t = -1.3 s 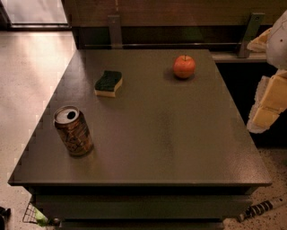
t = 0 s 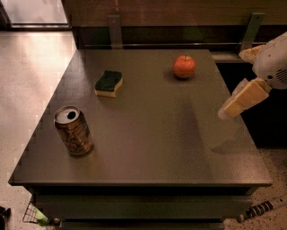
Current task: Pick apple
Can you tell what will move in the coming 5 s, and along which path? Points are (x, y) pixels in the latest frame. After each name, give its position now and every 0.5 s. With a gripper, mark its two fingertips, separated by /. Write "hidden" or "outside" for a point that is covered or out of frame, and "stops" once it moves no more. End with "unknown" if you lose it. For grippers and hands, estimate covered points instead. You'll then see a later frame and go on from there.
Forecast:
red apple: (184, 67) (184, 67) (184, 67) (184, 67) (184, 67) (184, 67) (184, 67) (184, 67) (183, 66) (181, 66) (182, 59)
robot gripper: (221, 115)/(241, 54) (205, 98)/(235, 49) (197, 86)/(234, 46) (194, 79)/(235, 45) (190, 75)/(226, 46) (180, 72)/(211, 46) (174, 74)/(201, 51) (170, 75)/(191, 57) (169, 73)/(183, 60) (168, 72)/(177, 61) (170, 65)/(177, 54)

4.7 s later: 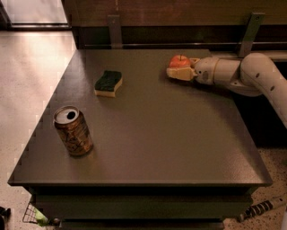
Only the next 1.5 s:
red apple: (180, 66) (183, 55) (186, 44) (188, 37)
robot gripper: (168, 71)/(175, 61) (171, 61)/(178, 51) (173, 51)/(180, 40) (175, 44)/(182, 33)

